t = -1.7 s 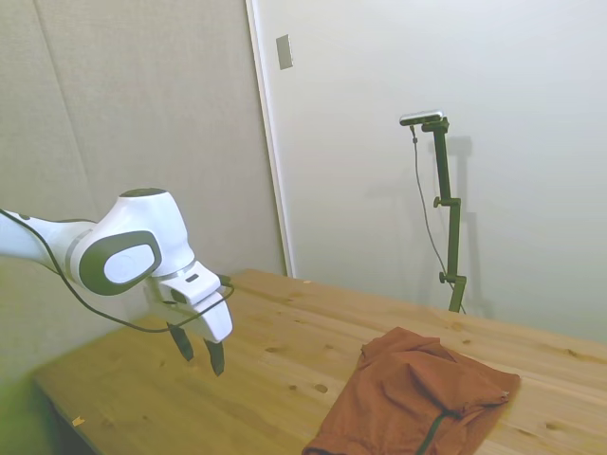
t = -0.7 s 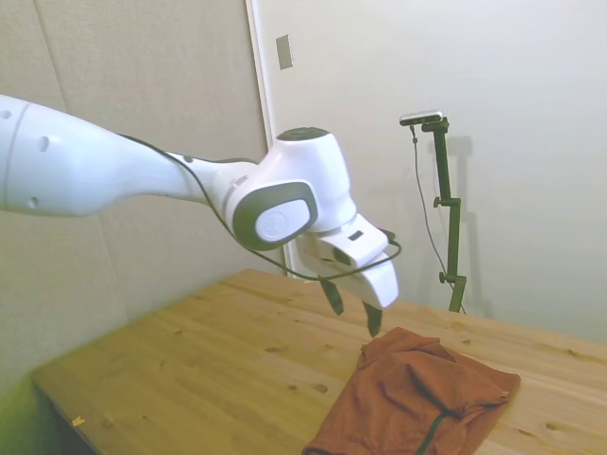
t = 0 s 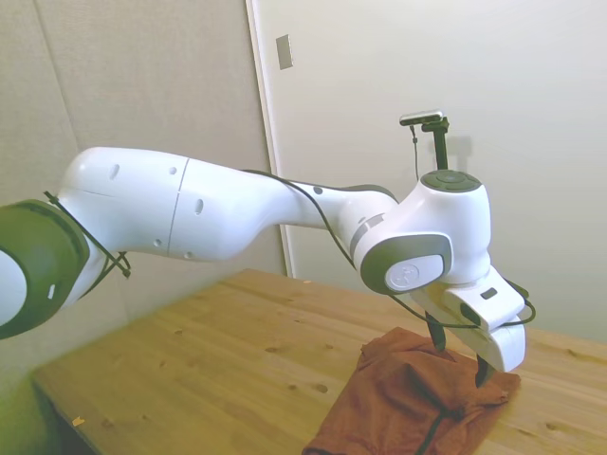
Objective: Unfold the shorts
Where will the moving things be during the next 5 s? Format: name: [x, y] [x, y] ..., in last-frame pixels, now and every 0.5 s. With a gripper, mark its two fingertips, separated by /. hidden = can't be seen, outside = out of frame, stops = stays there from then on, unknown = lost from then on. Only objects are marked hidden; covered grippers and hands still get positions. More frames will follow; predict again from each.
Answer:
rust-orange shorts: [410, 400] [410, 400] [410, 400] [410, 400] [410, 400] [409, 399] [406, 393] [397, 386] [390, 385] [391, 388] [392, 391]
gripper: [481, 383]/[445, 350] [490, 409]/[455, 373] [484, 411]/[451, 375] [476, 405]/[456, 384] [466, 395]/[460, 388] [455, 372]/[455, 371] [395, 308]/[395, 308] [322, 281]/[322, 281] [308, 290]/[308, 290] [301, 289]/[294, 288] [334, 295]/[315, 291]

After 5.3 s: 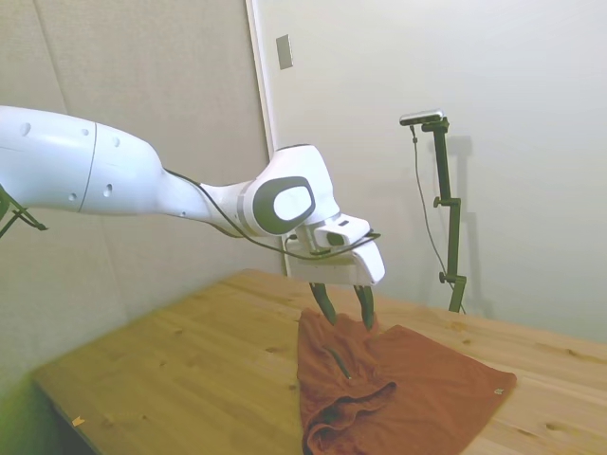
rust-orange shorts: [392, 391] [392, 391] [392, 391] [392, 391] [393, 390] [392, 390] [383, 389] [359, 387] [334, 389] [320, 390] [318, 391]
gripper: [371, 328]/[340, 323] [398, 373]/[362, 367] [406, 388]/[369, 382] [400, 386]/[369, 380] [391, 382]/[374, 379] [380, 374]/[379, 374] [318, 346]/[318, 346] [242, 345]/[242, 345] [209, 361]/[209, 361] [206, 362]/[202, 362] [202, 354]/[184, 356]

